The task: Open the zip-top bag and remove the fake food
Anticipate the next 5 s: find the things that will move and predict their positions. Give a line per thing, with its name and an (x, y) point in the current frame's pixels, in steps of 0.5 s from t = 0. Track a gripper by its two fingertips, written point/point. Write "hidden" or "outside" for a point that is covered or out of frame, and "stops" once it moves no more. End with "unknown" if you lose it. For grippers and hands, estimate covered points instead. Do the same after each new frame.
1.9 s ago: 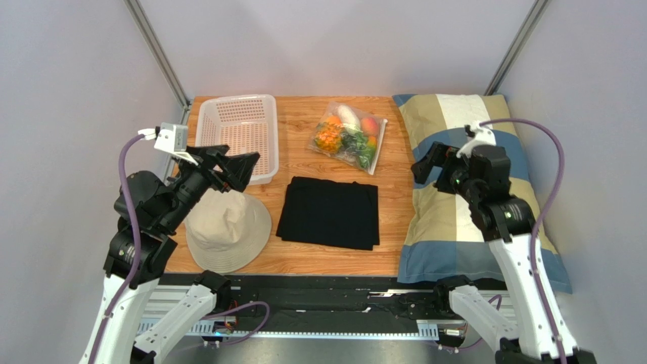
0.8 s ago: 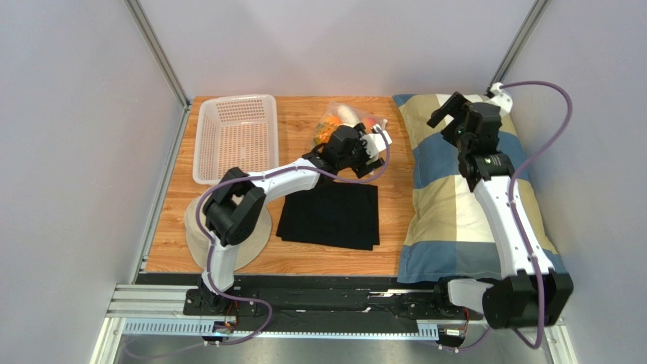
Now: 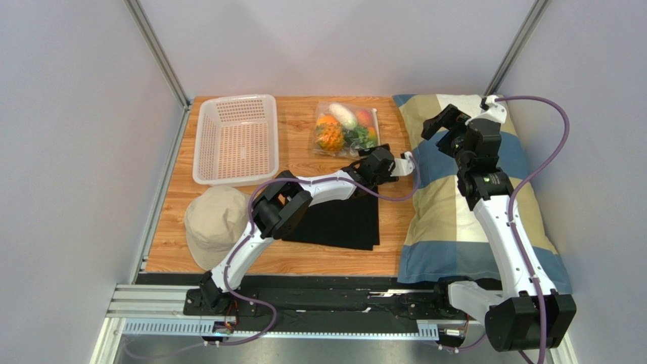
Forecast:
clear zip-top bag: (347, 128) (345, 128) (344, 127) (344, 127) (342, 126) (341, 125) (347, 128) (333, 146) (319, 163) (319, 165) (317, 159)
green-orange fake mango: (370, 135) (368, 133) hidden hidden (365, 127) (363, 125) (366, 130) (349, 151) (330, 171) stops
fake pineapple: (337, 135) (335, 134) (335, 132) (335, 132) (334, 132) (331, 130) (336, 132) (323, 151) (310, 168) stops
fake peach: (364, 117) (361, 114) (360, 112) (360, 111) (355, 108) (353, 107) (352, 107) (343, 127) (334, 147) (333, 149) hidden
white fake vegetable: (343, 115) (340, 113) (339, 112) (339, 112) (337, 112) (335, 111) (338, 113) hidden hidden hidden (290, 129)
robot's left gripper: (369, 150)/(375, 169) (366, 151)/(366, 151) (357, 135)/(368, 154) (368, 137)/(378, 158) (371, 138)/(376, 150) (354, 155)/(354, 155) (310, 109)/(316, 113) (320, 134)/(327, 138) (321, 130)/(329, 135) (324, 136)/(331, 140) (327, 136)/(333, 141)
robot's right gripper: (426, 122)/(452, 137) (421, 120)/(446, 134) (410, 129)/(434, 142) (434, 119)/(461, 134) (431, 123)/(457, 138) (411, 126)/(435, 139) (362, 101)/(382, 112) (355, 125)/(375, 134) (332, 134)/(356, 135) (341, 137)/(358, 146) (337, 137)/(337, 137)

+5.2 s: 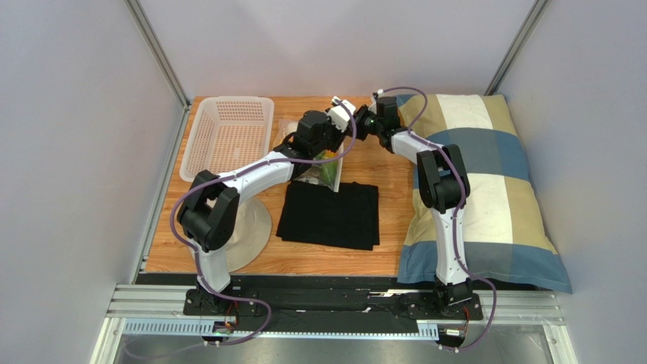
clear zip-top bag: (315, 156) (329, 137) (333, 135) (323, 135) (328, 146) (328, 147) (334, 143) (334, 143) (334, 142) (338, 140) (341, 141)
green-orange fake mango: (330, 167) (338, 154) (331, 152) (310, 139) (306, 146) (308, 148) (309, 144) (310, 144) (310, 144) (317, 149) (324, 151)
fake pineapple: (309, 163) hidden hidden (322, 149) (330, 159) (331, 160) (337, 153) (338, 153) (338, 152) (344, 151) (347, 153)
fake peach: hidden hidden hidden (331, 119) (338, 135) (339, 137) (341, 131) (342, 131) (342, 131) (347, 127) (349, 127)
white fake vegetable: (290, 129) (316, 112) (327, 109) hidden hidden hidden hidden hidden hidden hidden hidden
robot's left gripper: (337, 127)/(346, 134) (348, 105)/(362, 116) (354, 119)/(354, 119) (330, 102)/(330, 102) (338, 120)/(338, 120) (338, 121)/(339, 122) (346, 106)/(349, 109) (352, 105)/(353, 108) (343, 107)/(343, 107) (313, 140)/(313, 140) (305, 164)/(311, 165)
robot's right gripper: (338, 127)/(338, 127) (354, 99)/(354, 99) (357, 102)/(361, 114) (362, 111)/(378, 110) (352, 124)/(360, 110) (346, 113)/(346, 113) (344, 108)/(344, 108) (343, 110)/(343, 110) (345, 108)/(345, 107) (353, 105)/(353, 105) (353, 101)/(353, 101)

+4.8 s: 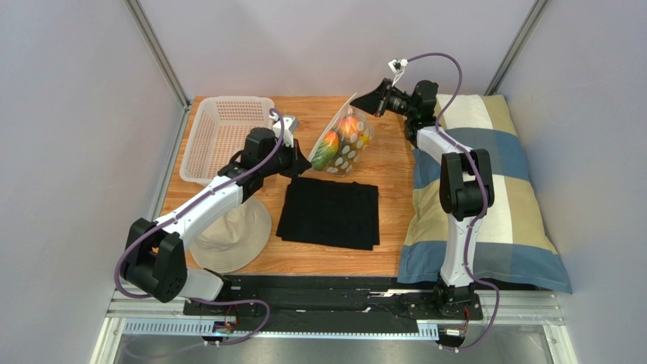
clear zip-top bag: (342, 141) (341, 143) (341, 143) (340, 143) (340, 143) (341, 143) (341, 143) (343, 138) (345, 138) (344, 137) (358, 126)
green-orange fake mango: (326, 151) (322, 152) (323, 153) (321, 154) (322, 154) (322, 155) (322, 156) (333, 152) (338, 149) (341, 149) (348, 133)
fake pineapple: (347, 153) (347, 153) (347, 153) (346, 154) (346, 154) (346, 154) (346, 154) (349, 151) (350, 154) (348, 158) (368, 144)
fake peach: (349, 126) (350, 128) (350, 130) (349, 130) (348, 130) (348, 130) (347, 130) (348, 124) (346, 122) (346, 120) (352, 107)
robot's left gripper: (309, 164)/(309, 164) (315, 107)/(320, 109) (322, 117)/(325, 119) (323, 118)/(328, 121) (315, 124)/(322, 128) (317, 122)/(322, 125) (321, 130)/(326, 133) (333, 130)/(333, 130) (336, 125)/(336, 125) (336, 124)/(336, 124) (337, 120)/(337, 120)
robot's right gripper: (353, 100)/(353, 100) (351, 104)/(351, 104) (350, 106)/(350, 106) (348, 106)/(348, 106) (348, 107)/(348, 107) (347, 107)/(347, 107) (347, 108)/(347, 107) (344, 98)/(350, 97) (341, 104)/(362, 106) (351, 131)/(351, 132) (359, 106)/(359, 106)

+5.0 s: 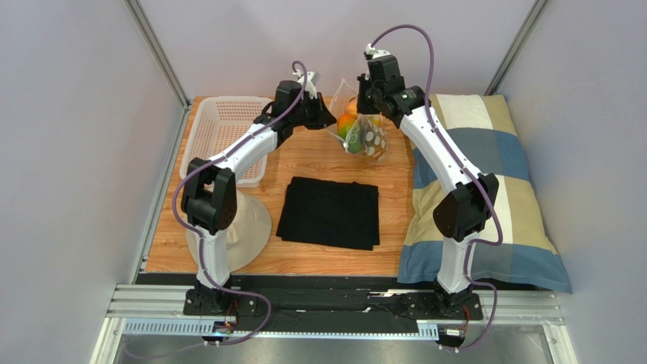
clear zip-top bag: (359, 125) (351, 138) (352, 140) (355, 141) (356, 142) (355, 142) (348, 140) (347, 140) (346, 142) (345, 146) (344, 149)
green-orange fake mango: (349, 131) (338, 145) (334, 147) (333, 149) (333, 149) (329, 146) (287, 116) (243, 150) (231, 155) (215, 155) hidden
fake pineapple: (370, 143) (363, 150) (362, 150) (363, 150) (364, 151) (363, 151) (355, 158) stops
fake peach: (353, 106) (340, 125) (339, 128) hidden hidden hidden (342, 128) (341, 128) (340, 129) (339, 132) (336, 136)
robot's left gripper: (336, 120)/(336, 120) (326, 120)/(330, 120) (329, 136)/(338, 132) (321, 148)/(338, 133) (327, 153)/(343, 137) (330, 143)/(339, 137) (278, 97)/(291, 93) (225, 143)/(236, 136) (234, 148)/(251, 137) (339, 116)/(341, 116) (334, 124)/(336, 124)
robot's right gripper: (358, 106)/(359, 106) (348, 117)/(348, 117) (345, 120)/(345, 120) (343, 120)/(343, 120) (337, 122)/(338, 121) (340, 123)/(340, 123) (349, 118)/(350, 118) (347, 119)/(347, 119) (345, 120)/(345, 120) stops

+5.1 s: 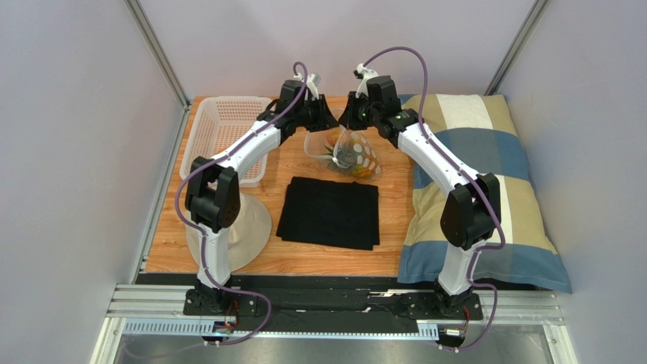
clear zip-top bag: (344, 150) (346, 153) (349, 152) (355, 152) (348, 153) (341, 152) (318, 146) (318, 149) stops
fake pineapple: (352, 161) (351, 163) (355, 162) (361, 159) (352, 162) (345, 163) (323, 167) stops
robot's left gripper: (335, 125)/(339, 125) (322, 135)/(343, 131) (340, 137)/(357, 132) (350, 133)/(353, 132) (341, 130)/(345, 129) (334, 137)/(334, 137) (333, 90)/(333, 90) (313, 130)/(321, 130) (308, 135)/(317, 135) (311, 139)/(324, 140) (304, 140)/(317, 142)

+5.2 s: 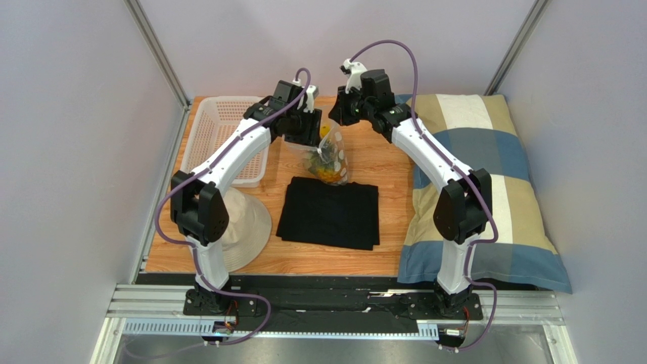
clear zip-top bag: (322, 152) (333, 133) stops
fake pineapple: (327, 166) (335, 138) (331, 134) (333, 132) (333, 134) (332, 134) (332, 132) (333, 128) (336, 121) (341, 118) (346, 125)
robot's left gripper: (306, 142)/(320, 144) (327, 137)/(328, 137) (326, 124)/(326, 124) (318, 108)/(318, 108) (330, 121)/(346, 125) (321, 125)/(339, 128) (324, 130)/(339, 132) (331, 126)/(331, 126) (332, 124)/(332, 124) (340, 94)/(340, 94) (345, 111)/(345, 111)
robot's right gripper: (331, 115)/(331, 115) (330, 110)/(330, 110) (334, 116)/(334, 115) (352, 119)/(352, 119) (348, 119)/(348, 119) (347, 119)/(348, 119) (347, 118)/(347, 118) (351, 119)/(351, 118) (356, 119)/(356, 119) (357, 118)/(357, 118) (362, 116)/(362, 116)

